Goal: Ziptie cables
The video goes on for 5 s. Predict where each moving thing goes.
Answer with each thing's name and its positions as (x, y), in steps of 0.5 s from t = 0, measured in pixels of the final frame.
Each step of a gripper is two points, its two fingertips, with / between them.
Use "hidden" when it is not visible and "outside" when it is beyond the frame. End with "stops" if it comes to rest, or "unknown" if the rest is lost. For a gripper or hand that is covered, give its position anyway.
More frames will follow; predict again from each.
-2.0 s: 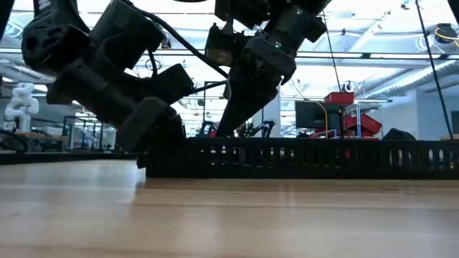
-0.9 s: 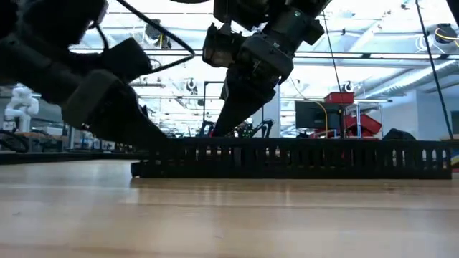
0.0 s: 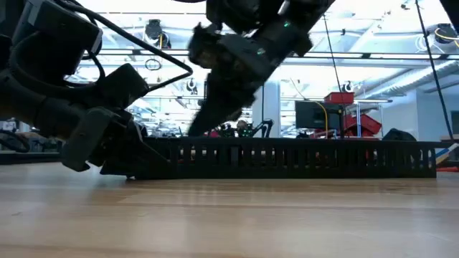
black slotted cable duct: (282, 158) (283, 158) (285, 158) (293, 158) (294, 158) (293, 158) (296, 158) (296, 158) (291, 158) stops
left gripper: (172, 173)/(168, 166) (177, 172)/(173, 166) (181, 171)/(176, 166) (188, 169)/(183, 164) (188, 169)/(183, 164) (187, 169)/(182, 164) (194, 156)/(189, 150) (194, 156)/(189, 150) (190, 156)/(186, 150) stops
right gripper: (187, 135)/(191, 137) (204, 128)/(208, 129) (195, 137)/(202, 138) (189, 123)/(193, 124) (224, 123)/(229, 125) (212, 115)/(218, 118) (222, 122)/(227, 125) (227, 128)/(232, 130) (184, 135)/(189, 138) (203, 136)/(208, 138) (207, 137)/(212, 138)

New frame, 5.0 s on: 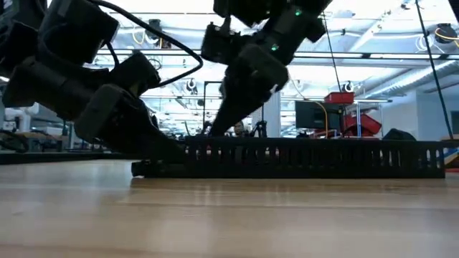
black slotted cable duct: (288, 158) (292, 158) (296, 158) (297, 158) (298, 158) (298, 158) (294, 158) (290, 158) stops
left gripper: (188, 158)/(184, 153) (192, 158)/(187, 153) (184, 162)/(179, 154) (187, 159)/(182, 152) (190, 156)/(185, 151) (187, 157)/(184, 151) (168, 169)/(170, 160) (171, 171)/(169, 163) (169, 171)/(168, 162) (163, 167)/(165, 158) (156, 163)/(163, 153)
right gripper: (207, 137)/(212, 138) (202, 125)/(205, 127) (215, 125)/(221, 128) (206, 128)/(212, 131) (197, 131)/(202, 134) (189, 134)/(195, 137) (186, 131)/(192, 134) (191, 122)/(195, 124) (221, 134)/(226, 137) (199, 134)/(205, 137) (178, 133)/(184, 136)

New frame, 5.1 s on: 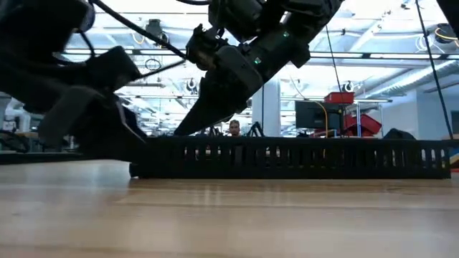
left gripper: (155, 162)/(162, 153) (156, 174)/(158, 163) (162, 172)/(159, 165) (161, 172)/(158, 165) (161, 172)/(158, 165) (163, 172)/(160, 165) (165, 171)/(161, 165) (164, 171)/(160, 165) (163, 171)/(160, 165) (163, 171)/(161, 164) (168, 170)/(165, 163)
right gripper: (174, 133)/(179, 136) (174, 133)/(180, 136) (176, 133)/(181, 135) (173, 133)/(179, 135) (178, 132)/(183, 135) (194, 131)/(199, 133) (210, 129)/(214, 131) (179, 131)/(185, 133) (198, 135)/(204, 137) (179, 127)/(184, 130) (139, 126)/(143, 128)

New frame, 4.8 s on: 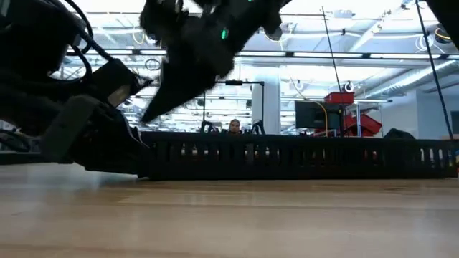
left gripper: (166, 170)/(164, 163) (171, 170)/(168, 163) (170, 170)/(166, 163) (167, 170)/(164, 164) (171, 170)/(167, 164) (175, 170)/(171, 163) (172, 170)/(169, 163) (170, 170)/(167, 163) (161, 175)/(167, 163) (183, 136)/(190, 118) (227, 92)/(233, 72)
right gripper: (141, 120)/(145, 123) (136, 133)/(141, 136) (137, 124)/(141, 126) (124, 117)/(130, 120) (128, 125)/(133, 128) (148, 131)/(153, 134) (168, 121)/(174, 124) (188, 112)/(195, 114) (238, 77)/(245, 80) (311, 76)/(316, 78) (365, 100)/(369, 102)

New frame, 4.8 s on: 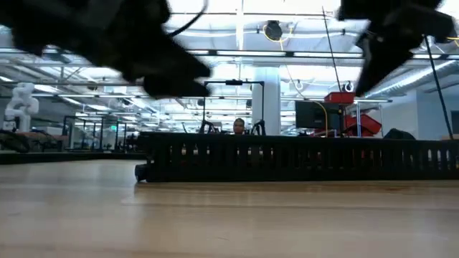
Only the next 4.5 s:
left gripper: (209, 94)/(212, 72) (254, 90)/(264, 71) (298, 86)/(317, 69) (250, 64)/(259, 48) (182, 63)/(179, 46) (155, 76)/(147, 58) (151, 73)/(145, 56) (154, 70)/(152, 55) (153, 77)/(155, 64) (153, 77)/(155, 64)
right gripper: (355, 95)/(359, 97) (379, 109)/(383, 111) (403, 123)/(407, 125) (394, 69)/(421, 81) (370, 36)/(402, 65) (359, 46)/(380, 85) (358, 47)/(376, 89) (358, 40)/(375, 85) stops

